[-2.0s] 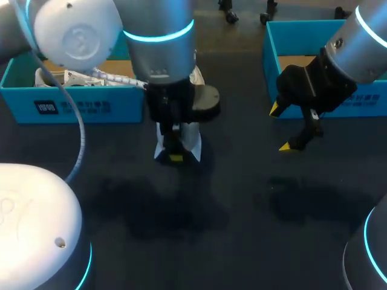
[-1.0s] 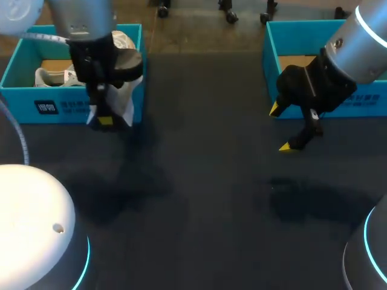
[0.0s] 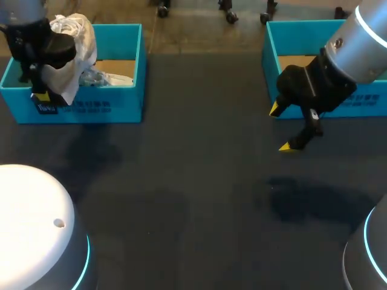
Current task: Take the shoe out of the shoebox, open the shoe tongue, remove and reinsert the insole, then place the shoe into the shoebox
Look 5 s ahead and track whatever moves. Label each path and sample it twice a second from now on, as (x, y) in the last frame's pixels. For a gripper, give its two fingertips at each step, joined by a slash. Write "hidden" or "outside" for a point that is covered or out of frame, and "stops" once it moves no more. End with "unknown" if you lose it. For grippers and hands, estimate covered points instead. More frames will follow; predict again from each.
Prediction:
white and beige sneaker: (65, 59) (51, 52) (37, 44) (30, 36) (26, 22) (33, 13) (43, 8) (47, 6) (48, 7) (52, 10) (57, 12)
robot's left gripper: (48, 95)/(46, 99) (26, 81)/(24, 85) (26, 80)/(25, 85) (19, 75)/(17, 79) (16, 58)/(14, 62) (26, 45)/(24, 49) (36, 37)/(34, 41) (39, 32)/(37, 36) (37, 32)/(36, 35) (23, 30)/(20, 33) (16, 23)/(10, 25)

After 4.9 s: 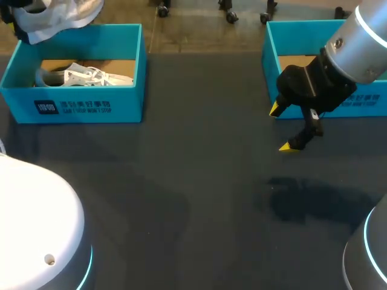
white and beige sneaker: (56, 13) (59, 11) (61, 15) (68, 26) (79, 37) (85, 48) (87, 58) (87, 62) stops
robot's left gripper: (18, 27)/(12, 28) (12, 16)/(6, 16) (12, 19)/(6, 19) (23, 32)/(17, 32) (34, 41)/(28, 41) (43, 54)/(38, 54) (44, 63)/(39, 63) (46, 70)/(41, 70) (53, 68)/(36, 67) (59, 58)/(33, 57) (53, 42)/(26, 43)

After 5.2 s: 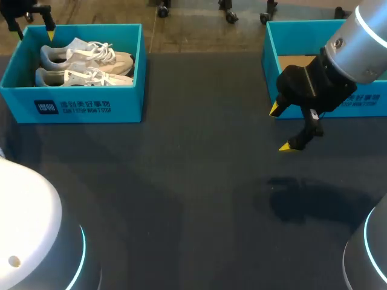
white sneaker with black logo: (85, 83) (85, 83) (85, 83) (85, 83) (85, 83) (85, 83) (84, 84) (82, 85) (77, 76) (65, 56) (52, 34)
robot's left gripper: (50, 38)/(23, 39) (45, 47)/(17, 47) (44, 51)/(16, 50) (44, 63)/(15, 63) (48, 75)/(23, 75) (51, 83)/(27, 82) (54, 91)/(33, 90) (43, 94)/(37, 93) (35, 82)/(29, 81) (16, 56)/(10, 55) outside

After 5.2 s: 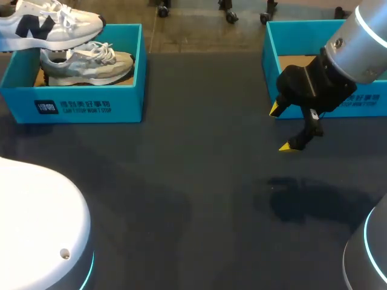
white sneaker with black logo: (47, 25) (51, 25) (60, 26) (75, 33) (93, 50) (113, 68) (133, 90) (151, 115) (168, 136) (180, 146) (190, 156)
robot's left gripper: outside outside (4, 32)/outside (19, 38)/(12, 38) (37, 57)/(29, 57) (55, 75)/(47, 75) (77, 97)/(69, 97) (91, 120)/(83, 120) (106, 140)/(99, 139) (119, 151)/(111, 151) (120, 151)/(112, 150)

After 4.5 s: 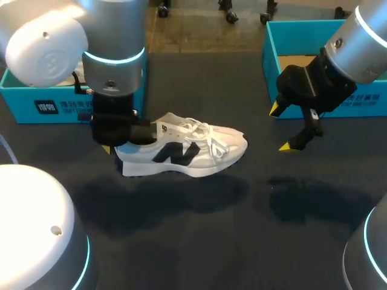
white sneaker with black logo: (180, 146) (190, 156) (200, 165) (210, 175) (215, 183) (218, 188) stops
robot's left gripper: (119, 151)/(111, 151) (120, 151)/(112, 150) (137, 161)/(130, 161) (151, 175)/(144, 174) (161, 181)/(155, 181) (162, 189)/(156, 188) (174, 188)/(152, 187) (178, 177)/(145, 181) (167, 163)/(134, 177) (150, 164)/(121, 185) (149, 165)/(121, 186)

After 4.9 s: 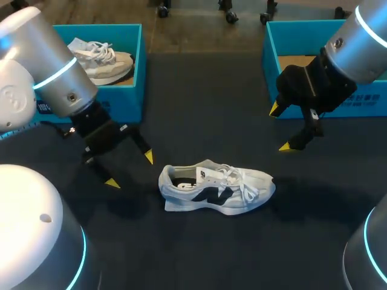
robot's left gripper: (149, 164)/(121, 185) (144, 159)/(121, 184) (143, 165)/(132, 190) (143, 172)/(141, 197) (142, 173)/(142, 199) (144, 175)/(143, 201) (150, 175)/(150, 201) (164, 175)/(164, 201) (174, 177)/(174, 203) (181, 176)/(181, 203) (182, 178)/(182, 201)

